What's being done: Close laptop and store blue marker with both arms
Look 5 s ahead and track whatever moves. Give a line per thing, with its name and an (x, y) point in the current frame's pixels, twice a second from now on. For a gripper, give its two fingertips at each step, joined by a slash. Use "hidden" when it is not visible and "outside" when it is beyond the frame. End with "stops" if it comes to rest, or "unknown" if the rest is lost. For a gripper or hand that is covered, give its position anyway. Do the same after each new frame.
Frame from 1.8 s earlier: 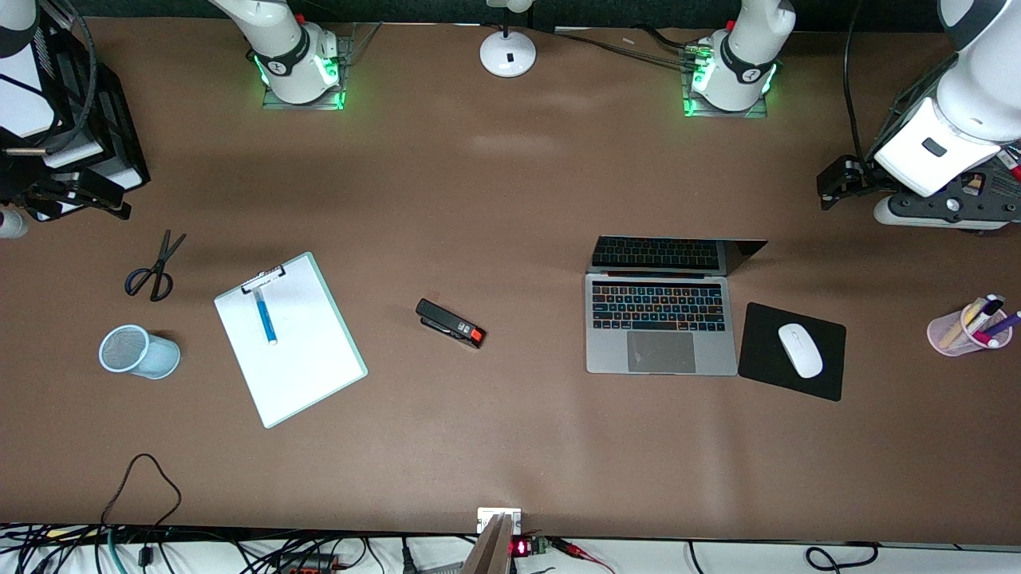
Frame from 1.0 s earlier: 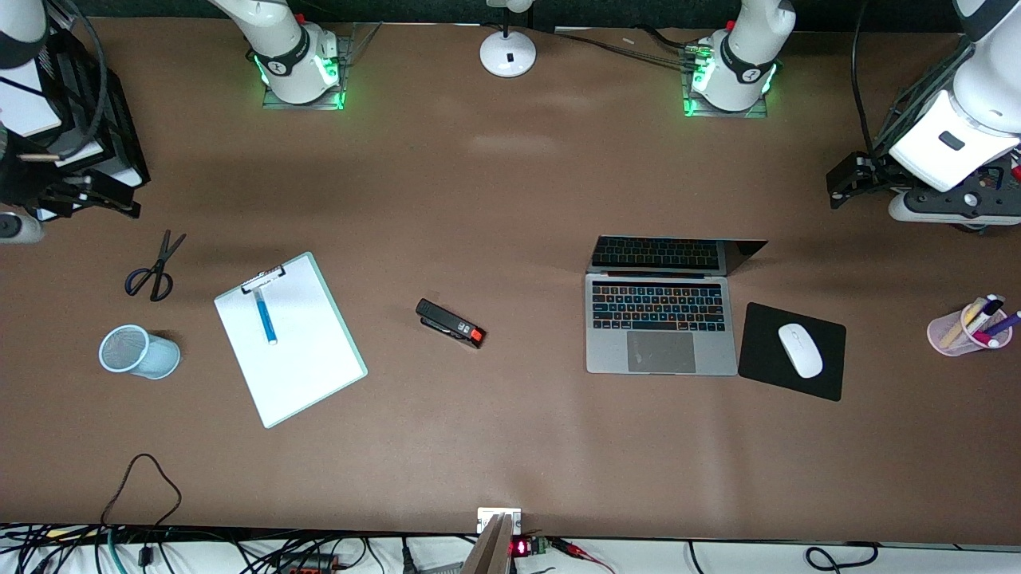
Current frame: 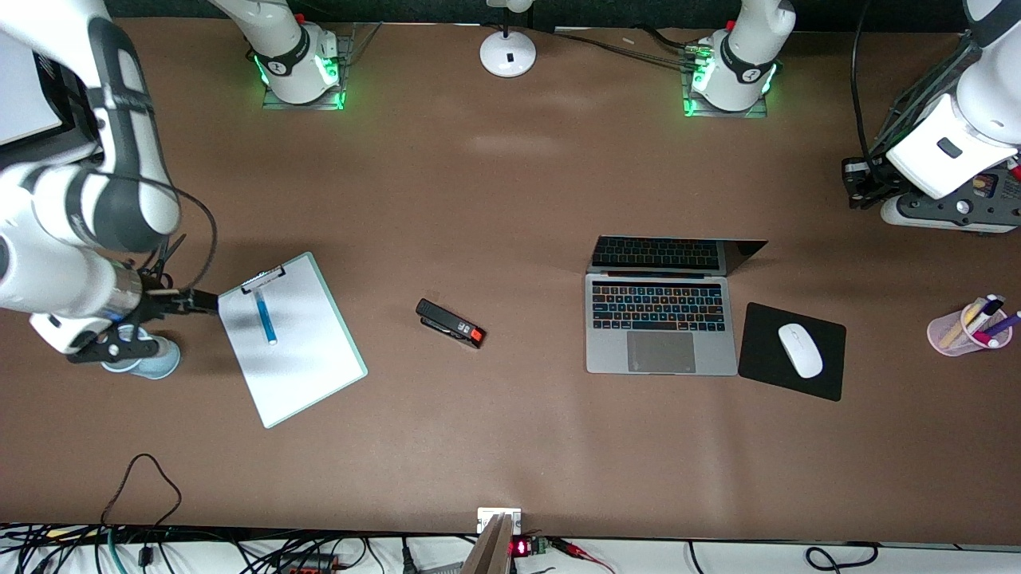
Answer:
blue marker: (265, 316) (265, 316) (265, 316) (265, 316) (265, 316) (265, 316) (265, 316) (263, 318) (261, 321) (231, 330) (192, 337)
robot's left gripper: (849, 204)/(862, 204) (826, 185)/(827, 185) (724, 185)/(725, 185) (682, 222)/(682, 222) (678, 245)/(678, 245) (675, 279)/(675, 279) (675, 315)/(676, 315) (675, 341)/(676, 341) (662, 356)/(662, 356) (657, 360)/(657, 360) (682, 365)/(682, 365)
robot's right gripper: (163, 314)/(213, 310) (203, 338)/(250, 329) (219, 347)/(262, 332) (232, 346)/(272, 332) (243, 340)/(274, 327) (256, 339)/(280, 328) (260, 340)/(280, 331) (265, 339)/(275, 334) (263, 345)/(271, 342) (235, 359)/(243, 353) (199, 348)/(205, 339)

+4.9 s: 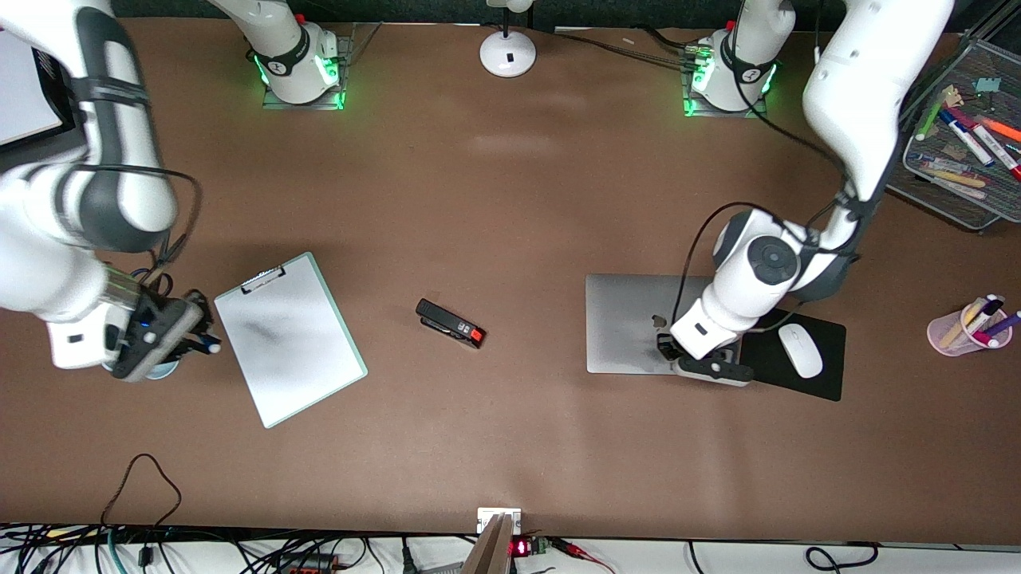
blue marker: (201, 338) (152, 332) (111, 328) (95, 328) (99, 332) (105, 340) (112, 340) (118, 338) (120, 340) (133, 348) (140, 353)
robot's left gripper: (671, 368)/(672, 368) (743, 314)/(747, 315) (768, 255)/(807, 263) (793, 245)/(857, 256) (832, 222)/(899, 227) (825, 220)/(890, 224) (829, 214)/(895, 218) (845, 234)/(912, 237) (838, 231)/(902, 232) (837, 229)/(902, 230) (832, 219)/(897, 220)
robot's right gripper: (208, 350)/(215, 342) (166, 342)/(171, 332) (122, 333)/(127, 323) (112, 337)/(117, 327) (116, 342)/(121, 333) (117, 350)/(121, 341) (125, 350)/(129, 341) (133, 347)/(137, 339) (135, 348)/(139, 340) (136, 351)/(143, 337) (95, 365)/(120, 320)

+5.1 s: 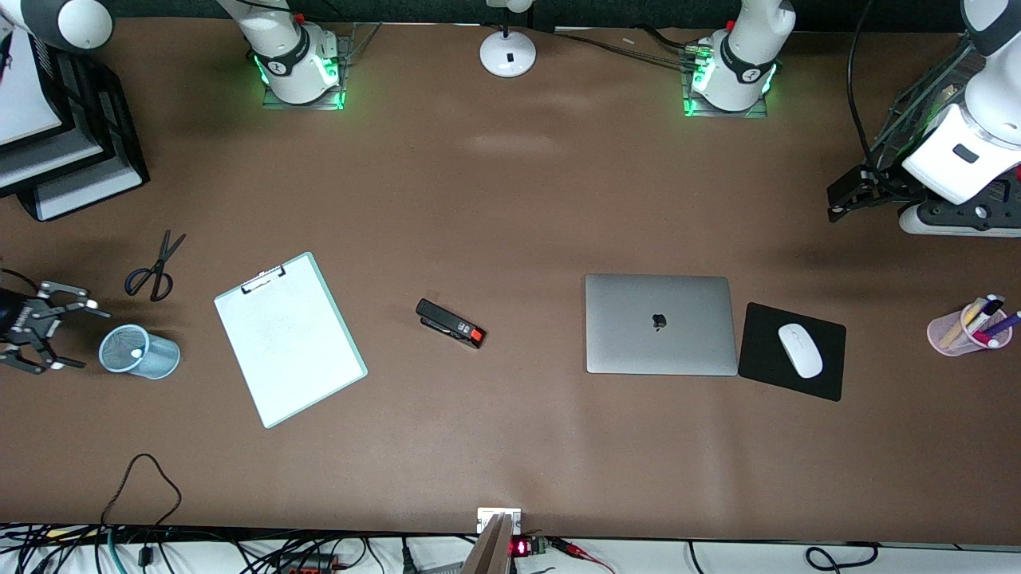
robot's right gripper: (89, 364)/(114, 318) (48, 353)/(71, 300) (69, 337)/(98, 282) (138, 309)/(185, 267) (143, 270)/(201, 258) (118, 271)/(179, 271) (73, 250)/(135, 254) (78, 239)/(140, 239) (70, 233)/(133, 233) stops

